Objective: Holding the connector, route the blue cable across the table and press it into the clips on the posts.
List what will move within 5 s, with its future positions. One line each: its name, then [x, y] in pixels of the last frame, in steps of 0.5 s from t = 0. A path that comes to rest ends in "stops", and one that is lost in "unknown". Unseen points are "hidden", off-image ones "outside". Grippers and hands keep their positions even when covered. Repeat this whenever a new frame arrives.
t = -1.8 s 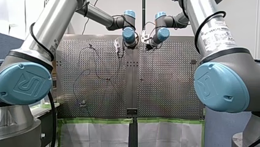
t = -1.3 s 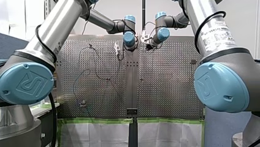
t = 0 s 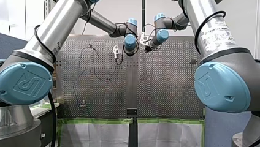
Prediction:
blue cable with connector: [105, 67] [106, 68] [107, 68] [108, 69] [109, 70] [110, 71] [110, 70] stops
robot's left gripper: [131, 52] [130, 59] [131, 66] [132, 80] [135, 80] [135, 82] [136, 81] [134, 78] [134, 79] [135, 78] [137, 79]
robot's right gripper: [146, 49] [147, 57] [148, 66] [150, 72] [152, 83] [153, 79] [155, 79] [157, 79] [159, 77] [160, 77] [161, 77]

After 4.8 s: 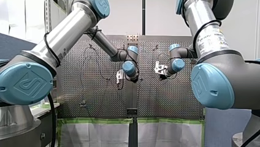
robot's left gripper: [136, 78] [142, 75] [150, 74] [151, 81] [153, 78] [151, 79] [150, 77] [150, 85] [151, 83] [152, 80] [151, 71]
robot's right gripper: [161, 77] [162, 77] [164, 78] [165, 78] [165, 78] [165, 78] [164, 78] [164, 78] [164, 78] [164, 77] [164, 65]

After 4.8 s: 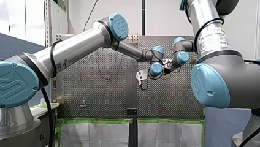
robot's left gripper: [151, 75] [152, 62] [150, 50] [151, 48] [148, 48] [149, 54] [149, 56] [148, 55] [153, 49] [149, 43] [144, 36]
robot's right gripper: [164, 72] [164, 58] [165, 51] [164, 45] [165, 46] stops

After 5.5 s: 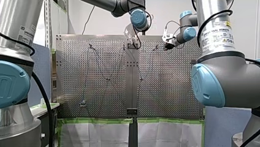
robot's left gripper: [144, 25] [142, 23] [146, 46] [143, 71] [129, 86] [117, 90] [112, 97] stops

